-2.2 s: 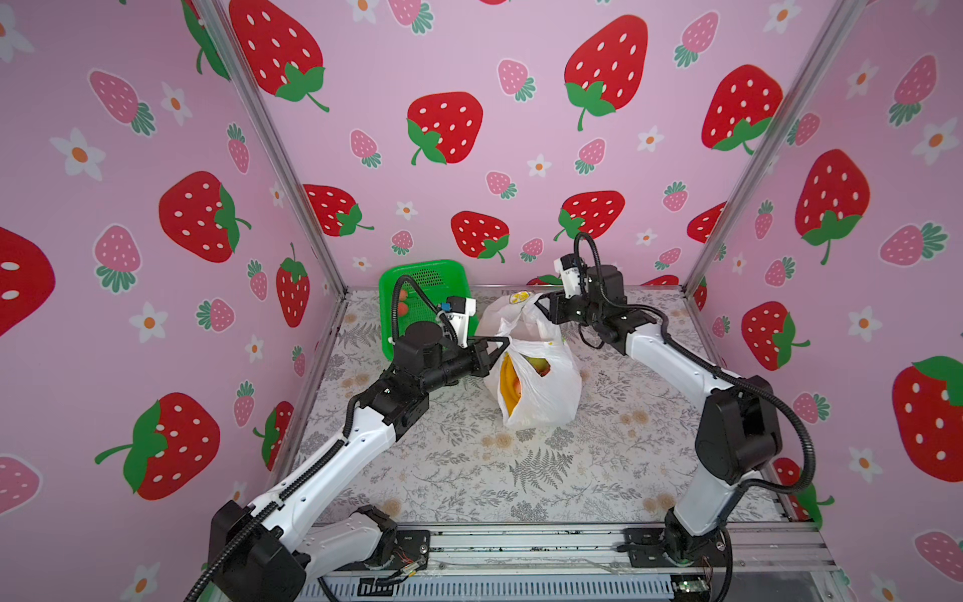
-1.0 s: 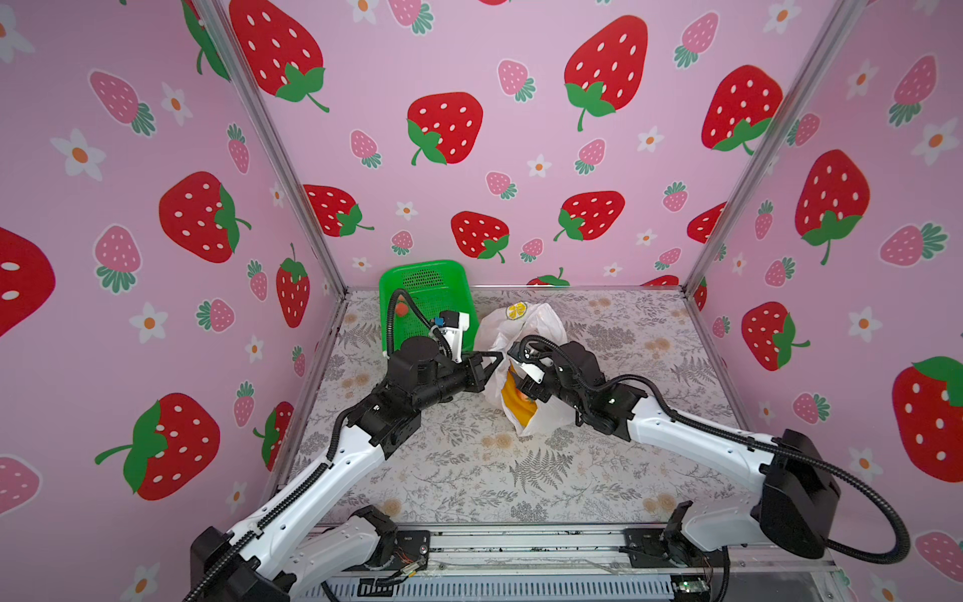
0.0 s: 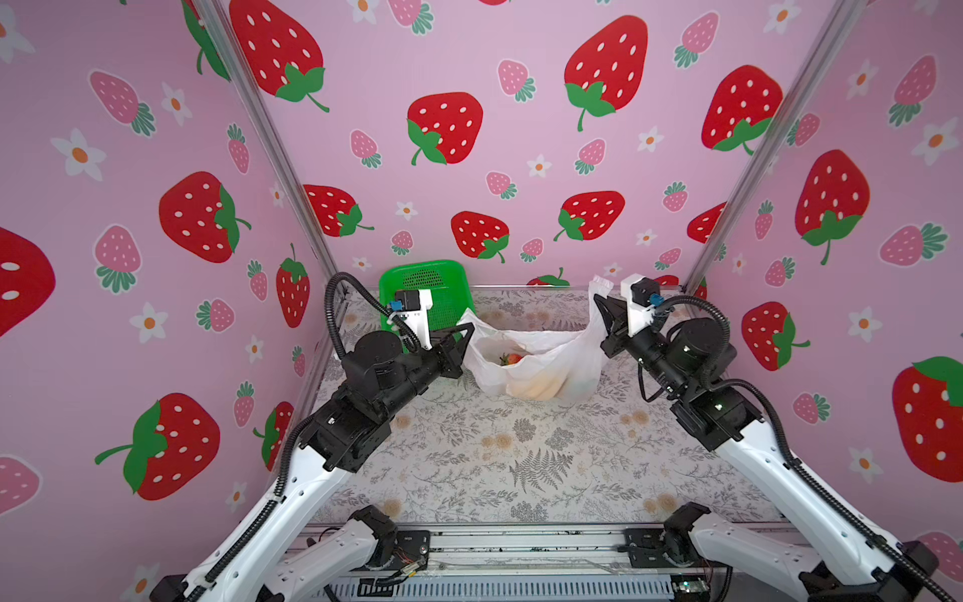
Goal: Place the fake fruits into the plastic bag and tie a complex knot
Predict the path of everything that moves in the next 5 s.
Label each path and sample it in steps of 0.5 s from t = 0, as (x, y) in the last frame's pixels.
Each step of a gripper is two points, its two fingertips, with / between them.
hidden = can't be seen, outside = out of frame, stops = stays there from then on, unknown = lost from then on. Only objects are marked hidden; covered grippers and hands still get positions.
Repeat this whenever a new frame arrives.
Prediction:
white plastic bag: (537, 358) (537, 391) stops
yellow fake bananas: (536, 384) (542, 430) (545, 430) (545, 430) (542, 432) (538, 431) (537, 430) stops
robot's left gripper: (472, 326)/(472, 326) (469, 313)/(469, 313) (479, 318)/(479, 318) (481, 317)/(481, 317) (483, 317)/(483, 317) (473, 312)/(481, 314) (473, 320)/(497, 347) (502, 329)/(513, 347) (514, 331)/(514, 331) (510, 334)/(510, 334) (505, 339)/(505, 339)
robot's right gripper: (593, 296)/(593, 296) (604, 290)/(604, 290) (583, 285)/(608, 275) (513, 344)/(538, 304) (480, 363)/(494, 324) (488, 356)/(488, 356) (497, 362)/(497, 361) (498, 372)/(498, 372) (503, 372)/(510, 352) (469, 375)/(495, 351) (491, 368)/(506, 362)

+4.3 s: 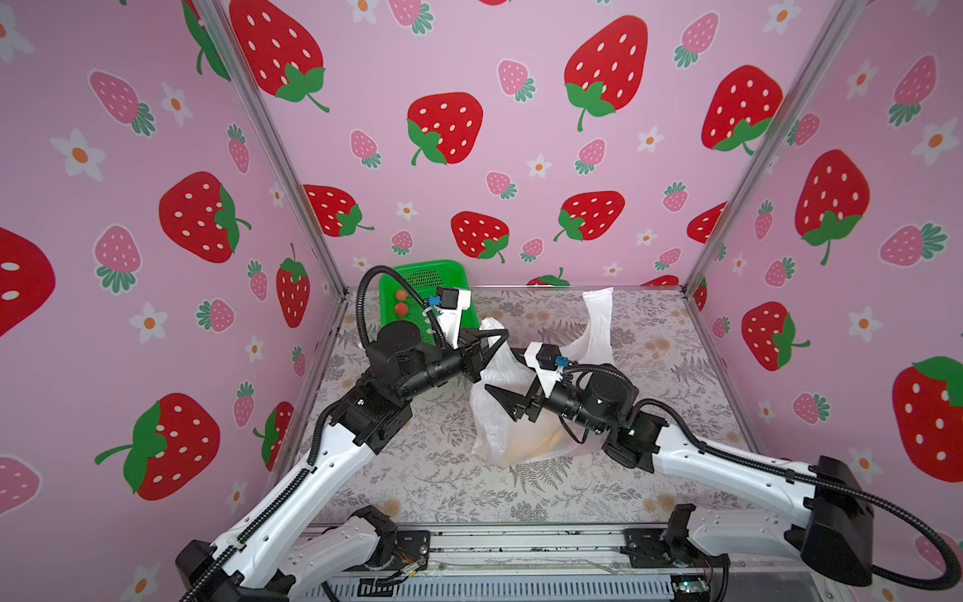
robot's left gripper: (508, 333)/(508, 333) (506, 338)/(506, 338) (505, 335)/(505, 335) (505, 334)/(505, 334) (502, 327)/(502, 327) (501, 326)/(501, 326) (495, 319)/(495, 319) (473, 305)/(491, 309) (505, 319)/(529, 345) (565, 317)/(588, 346) (571, 306)/(590, 328)
robot's right gripper: (482, 382)/(503, 351) (483, 362)/(497, 356) (484, 360)/(508, 350) (486, 374)/(514, 359) (500, 378)/(534, 344) (583, 346)/(623, 328) (579, 343)/(585, 338) (582, 347)/(582, 347) (576, 350)/(576, 350) (574, 354)/(574, 354) (572, 359)/(572, 358)

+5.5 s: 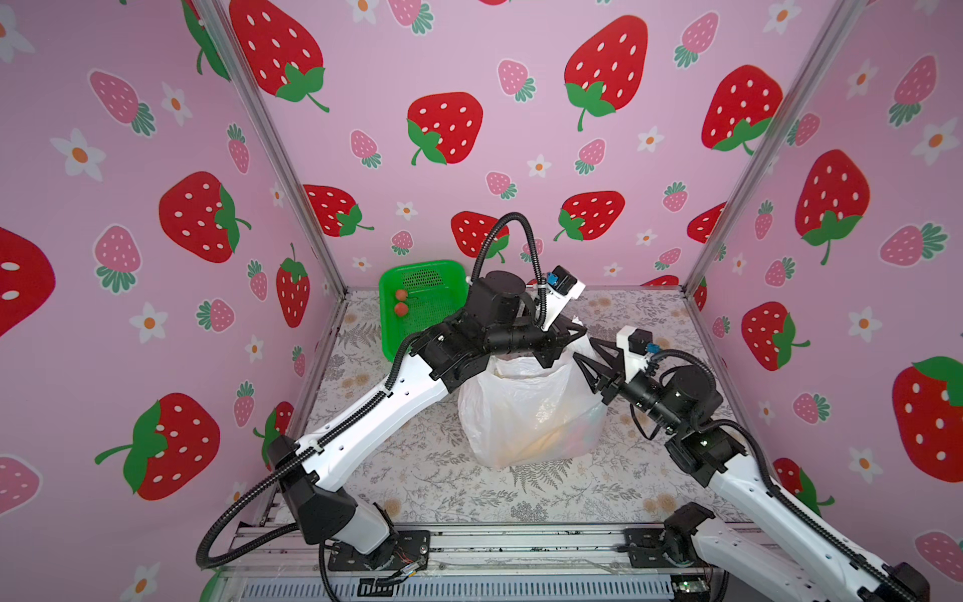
robot's left gripper: (586, 331)/(586, 331) (582, 331)/(582, 331) (569, 326)/(569, 326) (566, 322)/(566, 322) (565, 322)/(565, 322) (565, 319)/(566, 319) (524, 323)/(543, 345) (463, 333)/(494, 359) (449, 332)/(480, 349) (466, 338)/(491, 358) (482, 340)/(493, 350)
robot's right gripper: (572, 355)/(586, 342) (557, 337)/(576, 331) (561, 355)/(580, 349) (559, 359)/(585, 328) (558, 360)/(560, 338) (553, 352)/(553, 351) (558, 348)/(558, 348) stops

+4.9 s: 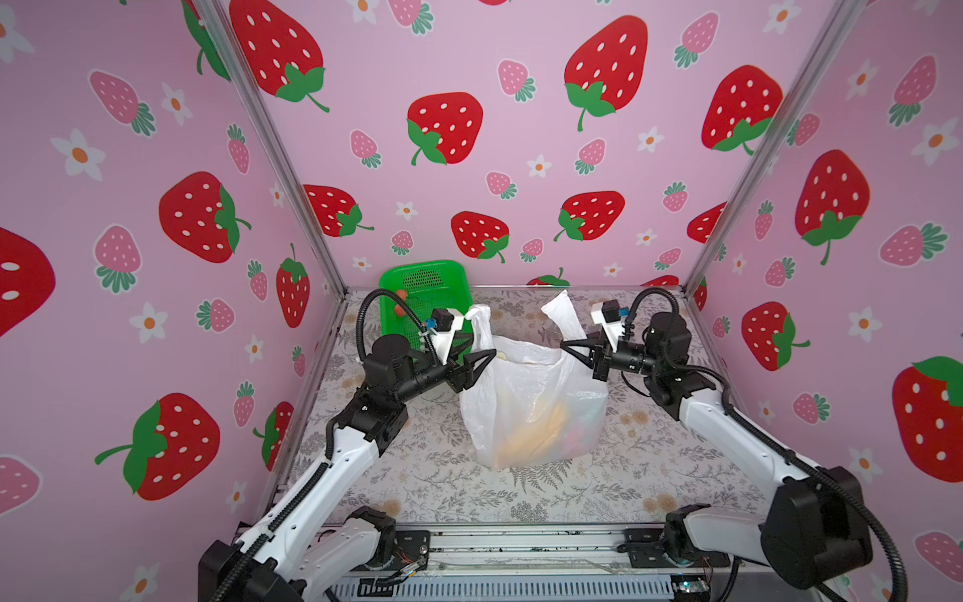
robot's left gripper: (478, 336)/(495, 352) (501, 355)/(502, 356) (538, 365)/(538, 365) (541, 357)/(541, 357) (547, 352)/(547, 353) (552, 355)/(552, 355) (552, 354)/(553, 356) (541, 318)/(554, 345) (574, 320)/(576, 323) (564, 319)/(564, 319) (557, 319)/(557, 319)

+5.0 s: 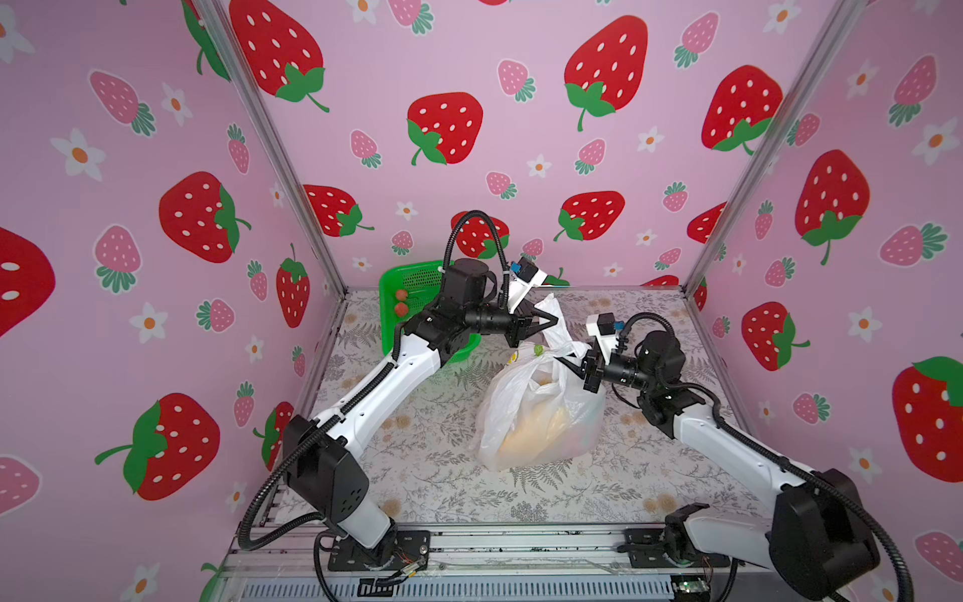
robot's left gripper: (557, 320)/(557, 320) (544, 340)/(544, 340) (543, 357)/(544, 359) (546, 366)/(546, 367) (544, 364)/(545, 364) (545, 365)/(545, 365) (546, 367)/(546, 368) (545, 370)/(545, 370) (539, 368)/(541, 375) (521, 360)/(530, 391) (535, 340)/(545, 371)

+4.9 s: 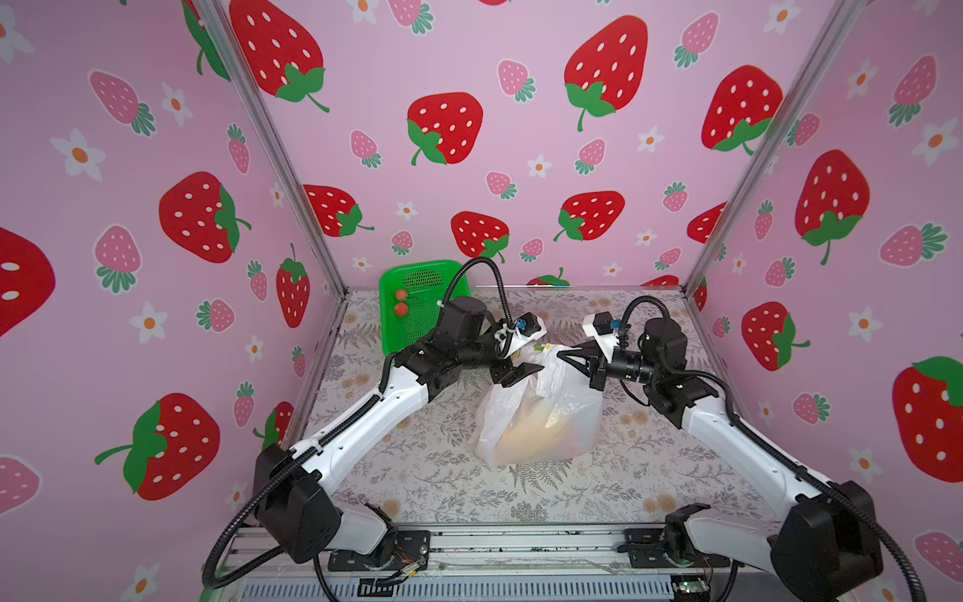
robot's left gripper: (531, 337)/(542, 367) (542, 346)/(549, 370) (546, 359)/(546, 360) (545, 356)/(545, 356) (548, 357)/(548, 357) (547, 358)/(548, 359) (547, 358)/(547, 358) (530, 351)/(534, 368) (529, 359)/(529, 359) (533, 365)/(533, 365) (552, 370)/(554, 372)

